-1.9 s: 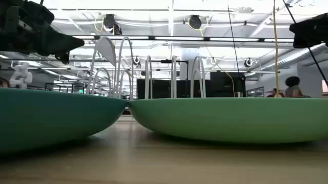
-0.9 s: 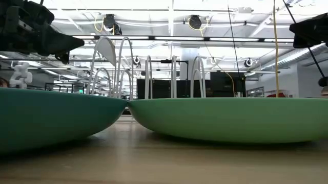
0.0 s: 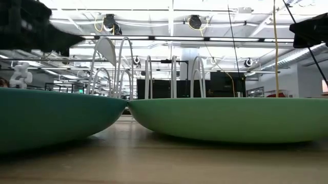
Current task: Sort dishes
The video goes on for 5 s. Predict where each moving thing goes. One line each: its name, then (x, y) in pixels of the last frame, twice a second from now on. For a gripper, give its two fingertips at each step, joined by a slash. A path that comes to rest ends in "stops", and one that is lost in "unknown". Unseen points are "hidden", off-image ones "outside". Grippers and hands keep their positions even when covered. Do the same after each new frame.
robot's left gripper: (84, 36)/(84, 36) outside outside outside (74, 13)/outside (58, 64)/(42, 52) (58, 100)/(43, 96) (57, 115)/(42, 114) (55, 124)/(39, 125) (49, 123)/(46, 123) (47, 107)/(47, 107)
robot's right gripper: (290, 27)/(290, 27) (290, 27)/(290, 27) (290, 25)/(290, 25) outside outside outside stops

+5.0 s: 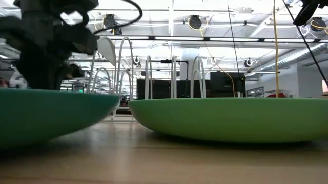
teal plate: (26, 115) (34, 86) (50, 39) (103, 6) (143, 0) hidden hidden (187, 0) (185, 5) (187, 16) (189, 27)
robot's left gripper: (47, 107)/(47, 107) (64, 67)/(63, 67) (89, 28)/(89, 28) outside outside outside outside outside outside outside (184, 12)/(184, 12)

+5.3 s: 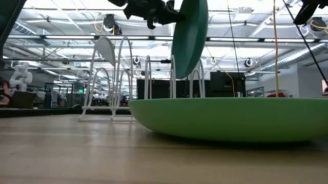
teal plate: (190, 34) (190, 39) (188, 47) (185, 64) (183, 76) stops
robot's left gripper: (184, 18)/(184, 18) (185, 23)/(185, 24) (186, 24)/(185, 24) (186, 24)/(184, 26) (190, 22)/(188, 24) (196, 10)/(193, 11) (178, 2)/outside (145, 85)/(131, 85) (142, 111)/(124, 114) (148, 96)/(132, 99) (140, 95)/(122, 97)

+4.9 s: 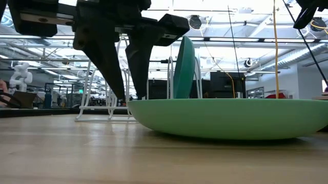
light green plate: (231, 118) (234, 117) (239, 111) (232, 87) hidden hidden (159, 15) (159, 40) (163, 61) (165, 71) (162, 74)
robot's left gripper: (140, 96)/(121, 98) (143, 121)/(125, 124) (154, 120)/(152, 121) (149, 48)/(148, 48) outside outside outside (163, 4)/(163, 4) (172, 30)/(172, 30) (174, 37)/(174, 37) (172, 44)/(172, 44)

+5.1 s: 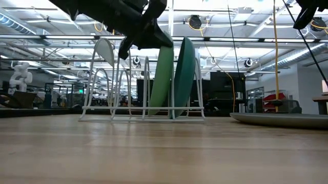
robot's left gripper: (172, 45)/(172, 45) (170, 48)/(172, 45) (169, 45)/(175, 38) (158, 29)/(164, 21) outside outside (293, 11)/(282, 25) outside outside outside outside

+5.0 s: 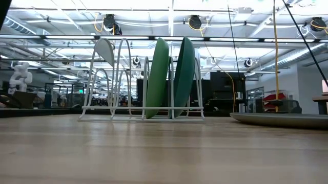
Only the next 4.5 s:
dark green plate: hidden hidden hidden hidden hidden hidden (173, 6) (161, 3) (159, 3) (157, 2)
robot's left gripper: outside outside (177, 17)/(163, 19) (166, 12)/(150, 11) (158, 13)/(145, 13) outside outside outside outside outside
robot's right gripper: outside outside outside outside outside (235, 14)/(235, 14) outside outside outside outside

